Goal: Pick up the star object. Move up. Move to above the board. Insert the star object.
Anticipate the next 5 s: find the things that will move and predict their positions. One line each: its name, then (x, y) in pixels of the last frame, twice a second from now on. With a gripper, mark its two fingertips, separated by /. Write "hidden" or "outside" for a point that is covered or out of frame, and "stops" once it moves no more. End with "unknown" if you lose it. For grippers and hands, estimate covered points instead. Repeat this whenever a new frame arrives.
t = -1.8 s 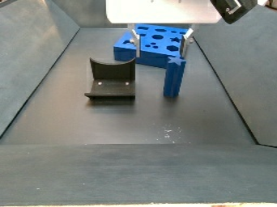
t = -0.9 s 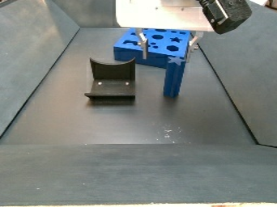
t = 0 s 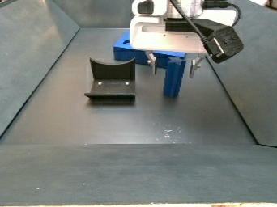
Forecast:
blue star-shaped peg: (174, 77) (175, 78) (174, 78) (174, 78) (174, 76) (171, 63) (170, 43) (170, 20) (164, 3) hidden hidden
gripper: (157, 73)/(189, 76) (167, 74)/(182, 75) (165, 72)/(180, 74) (165, 72)/(180, 73) (166, 72)/(180, 74) (162, 58)/(178, 59) (160, 35)/(178, 35) (160, 8)/(181, 8) outside outside outside

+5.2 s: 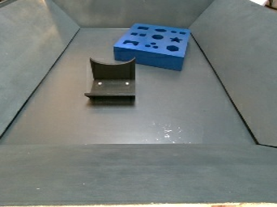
blue star-shaped peg: hidden hidden hidden hidden (173, 16) (175, 22) (178, 25) (178, 25) (178, 27) (178, 31) (178, 36)
gripper: outside outside outside (159, 6)/(169, 4) (166, 17)/(176, 15) (167, 19)/(177, 17) (170, 23)/(179, 21) (171, 23)/(180, 21) (169, 22)/(179, 20) (171, 26)/(180, 25) (171, 35)/(181, 33)

